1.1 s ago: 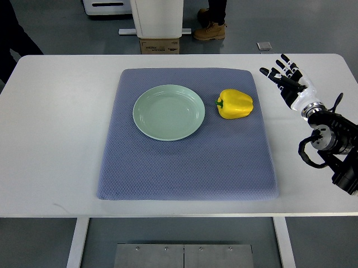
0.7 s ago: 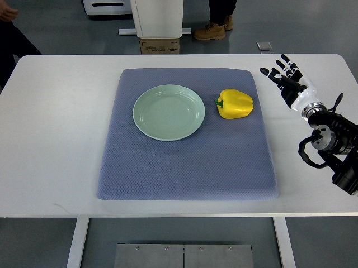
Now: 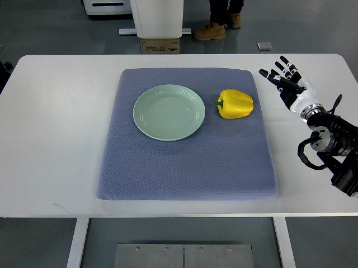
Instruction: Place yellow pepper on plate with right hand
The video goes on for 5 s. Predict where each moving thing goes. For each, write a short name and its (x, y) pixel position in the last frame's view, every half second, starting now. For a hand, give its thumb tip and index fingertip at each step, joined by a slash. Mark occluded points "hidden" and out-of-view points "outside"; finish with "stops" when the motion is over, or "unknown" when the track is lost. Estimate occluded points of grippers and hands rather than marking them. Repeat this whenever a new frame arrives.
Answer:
yellow bell pepper: (234, 104) (234, 104) (234, 104) (234, 104) (234, 104) (234, 104) (234, 104) (234, 104) (234, 104) (233, 103) (227, 97)
black and white robot hand: (260, 71)/(281, 56) (261, 78)/(284, 65) (259, 82)/(277, 62) (243, 88)/(251, 54) (228, 95)/(225, 46) (230, 105)/(222, 58) (232, 114)/(218, 70) (233, 119)/(217, 79) (234, 118)/(219, 85) (232, 116)/(218, 89) (225, 110)/(213, 82)

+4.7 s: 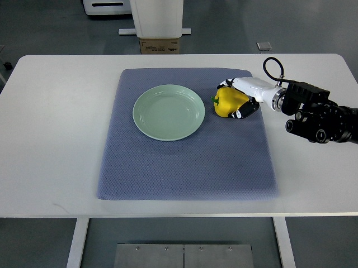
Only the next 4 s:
yellow bell pepper: (232, 102) (223, 92) (196, 96) (184, 102) stops
black and white robot hand: (229, 116)/(218, 88) (221, 105)/(208, 77) (196, 110)/(181, 81) (186, 114)/(167, 80) (185, 111)/(167, 67) (176, 93)/(176, 44) (179, 74)/(201, 28) (205, 64)/(227, 40) (257, 69)/(276, 61)

